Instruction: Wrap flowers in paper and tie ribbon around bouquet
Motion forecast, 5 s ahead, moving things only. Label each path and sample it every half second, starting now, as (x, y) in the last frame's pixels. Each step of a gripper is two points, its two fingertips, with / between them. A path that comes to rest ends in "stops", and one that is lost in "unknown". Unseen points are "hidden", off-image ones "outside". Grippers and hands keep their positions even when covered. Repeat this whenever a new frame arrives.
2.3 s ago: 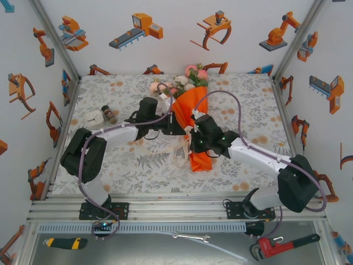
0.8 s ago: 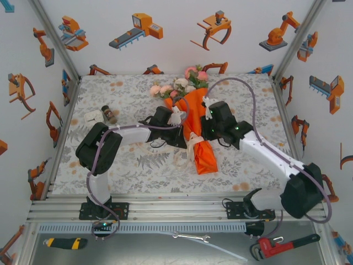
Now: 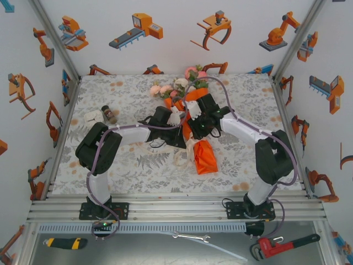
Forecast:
robot's left gripper: (187, 139)/(188, 139) (186, 138)/(188, 139) (185, 137)/(188, 138) (180, 132)/(186, 134) (180, 134)/(186, 134) (186, 137)/(193, 137) (190, 135)/(192, 135) (184, 133)/(186, 133) (181, 138)/(182, 138) (181, 136)/(181, 136) (174, 140)/(174, 140)
robot's right gripper: (192, 132)/(197, 128) (193, 129)/(193, 129) (199, 126)/(199, 126) (204, 123)/(204, 123) (204, 123)/(204, 123) (202, 124)/(202, 124) (202, 124)/(202, 124) (203, 125)/(203, 125) (198, 124)/(202, 122) (201, 128)/(208, 127) (206, 121)/(211, 120)

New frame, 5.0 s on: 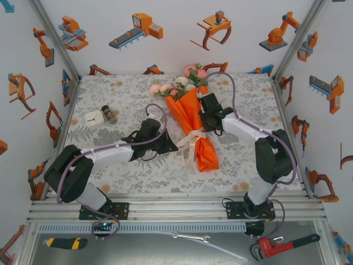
flower bouquet in orange paper: (190, 112) (190, 112) (190, 112) (190, 112) (190, 112) (189, 114) (186, 118) stops
cream ribbon: (188, 144) (188, 143) (190, 142) (190, 142) (191, 142) (189, 144) (183, 147) (180, 147) stops
robot's left gripper: (174, 140)/(174, 140) (168, 142)/(168, 142) (168, 141)/(168, 141) (165, 143)/(171, 142) (180, 149)/(189, 151) (185, 151)/(185, 151) (166, 149)/(166, 149) (157, 148)/(157, 148) (151, 148)/(157, 148) (99, 134)/(120, 129) (83, 146)/(103, 140)
robot's right gripper: (206, 121)/(211, 120) (210, 121)/(212, 120) (214, 120)/(214, 120) (213, 121)/(213, 121) (210, 121)/(210, 121) (213, 123)/(213, 123) (219, 129)/(219, 129) (219, 129)/(219, 129) (221, 128)/(226, 126) (244, 116)/(263, 121) (243, 127)/(260, 130)

